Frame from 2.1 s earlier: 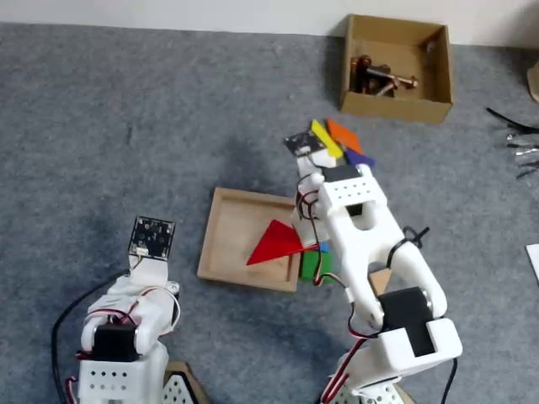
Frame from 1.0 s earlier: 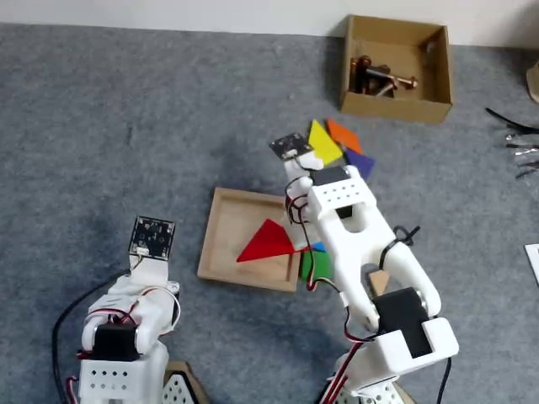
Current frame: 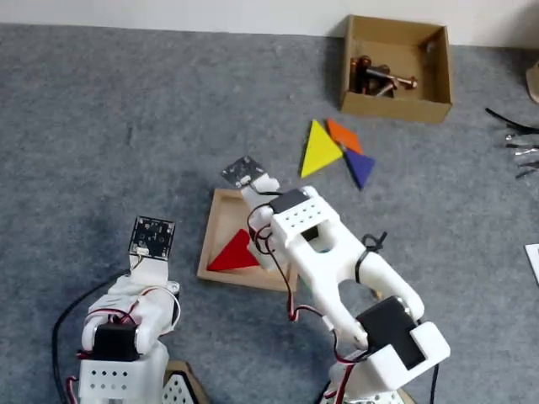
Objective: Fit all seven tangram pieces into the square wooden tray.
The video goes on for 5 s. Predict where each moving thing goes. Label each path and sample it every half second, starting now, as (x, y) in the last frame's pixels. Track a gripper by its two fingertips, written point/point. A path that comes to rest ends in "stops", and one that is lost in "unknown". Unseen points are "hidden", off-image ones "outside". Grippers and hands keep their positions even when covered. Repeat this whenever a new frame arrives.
right gripper: (267, 266)/(275, 260) (264, 258)/(272, 253) (256, 261)/(264, 255) (256, 274)/(264, 268) (309, 242)/(325, 237) (322, 244)/(343, 238) (326, 244)/(348, 238) (331, 240)/(354, 235) (332, 224)/(356, 220) (327, 191)/(352, 187) (322, 157)/(348, 154)

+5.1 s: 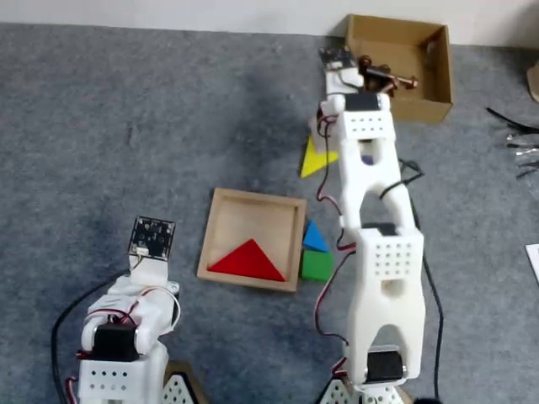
orange parallelogram: hidden hidden hidden (346, 141) hidden hidden hidden hidden hidden hidden (358, 143)
yellow triangle: (319, 151) (320, 154) (321, 159) (322, 171) (323, 175) (322, 175) (317, 177) stops
dark purple triangle: (360, 166) (361, 167) (362, 168) (363, 169) (363, 172) (362, 173) (359, 176) stops
right gripper: (321, 151)/(347, 147) (322, 144)/(348, 142) (325, 139)/(350, 136) (327, 134)/(354, 131) (327, 140)/(355, 137) (328, 148)/(356, 144) (331, 161)/(355, 155) (334, 166)/(353, 161) (340, 160)/(355, 156) (347, 150)/(360, 148) (349, 147)/(361, 145)

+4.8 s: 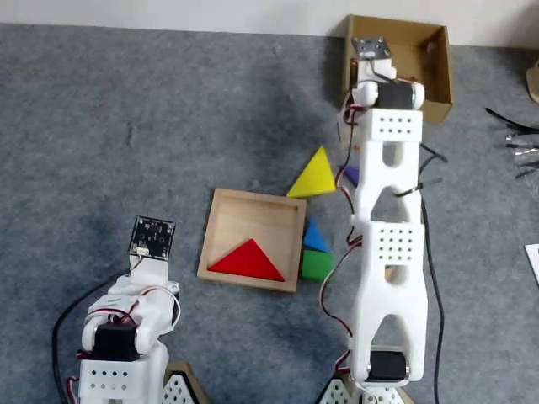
orange parallelogram: (360, 141) (344, 152) hidden hidden (275, 238) (272, 244) (274, 247) (276, 246) (277, 244) (277, 244) (279, 248)
right gripper: (352, 144)/(364, 142) (334, 158)/(346, 155) (300, 225)/(311, 219) (282, 244)/(292, 237) (271, 247)/(280, 240) (266, 251)/(276, 243) (265, 252)/(277, 243) (268, 250)/(281, 241) (273, 247)/(287, 239) (271, 251)/(286, 242) (274, 257)/(289, 248)

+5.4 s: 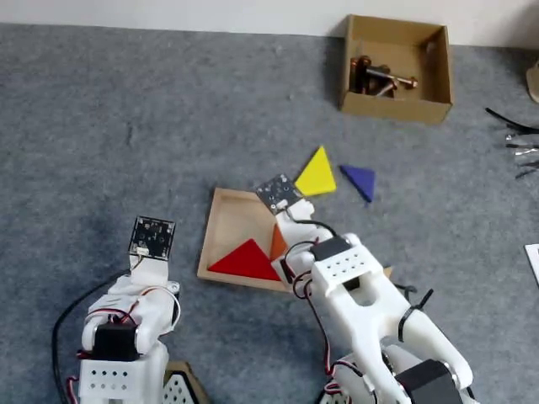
yellow triangle: (315, 178) (315, 178) (315, 178) (315, 178) (315, 178) (317, 178) (321, 180) (325, 182) (326, 181) stops
right gripper: (277, 263)/(291, 252) (295, 241)/(310, 233) (307, 213)/(327, 208) (308, 182)/(333, 187) (296, 167)/(324, 180) (289, 172)/(322, 183) (296, 182)/(332, 186) (304, 192)/(342, 190) (308, 187)/(347, 180) (311, 177)/(352, 168) (304, 173)/(348, 162)

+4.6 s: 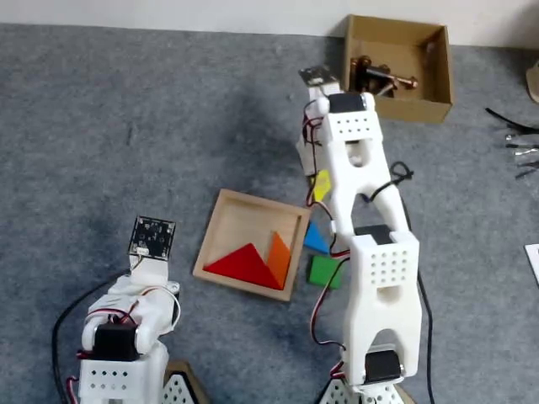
right gripper: (311, 175)/(352, 165) (302, 173)/(347, 161) (299, 174)/(344, 161) (299, 174)/(344, 161) (310, 171)/(353, 160) (307, 175)/(349, 165) (305, 182)/(344, 168) (304, 187)/(341, 171) (310, 189)/(342, 173) stops

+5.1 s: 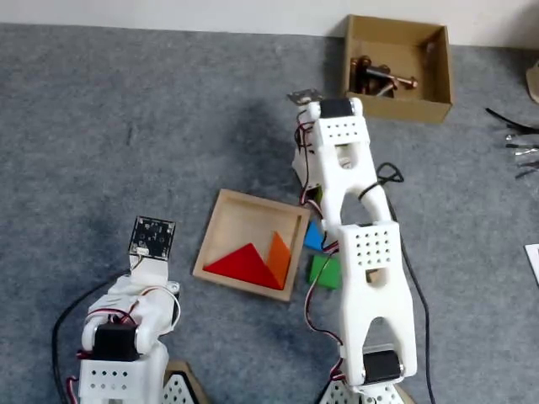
yellow triangle: (330, 185) (328, 189) (328, 189) (328, 210) (328, 215) (323, 218) (318, 221) (309, 227) (298, 217) (265, 199) (255, 194)
right gripper: (314, 190)/(341, 175) (314, 181)/(338, 172) (314, 181)/(336, 173) (320, 194)/(334, 190) (320, 199)/(334, 195) (316, 208)/(329, 204) (312, 218)/(324, 213) (303, 227)/(315, 222) (291, 219)/(303, 214) (262, 203)/(276, 196) (254, 200)/(270, 194)

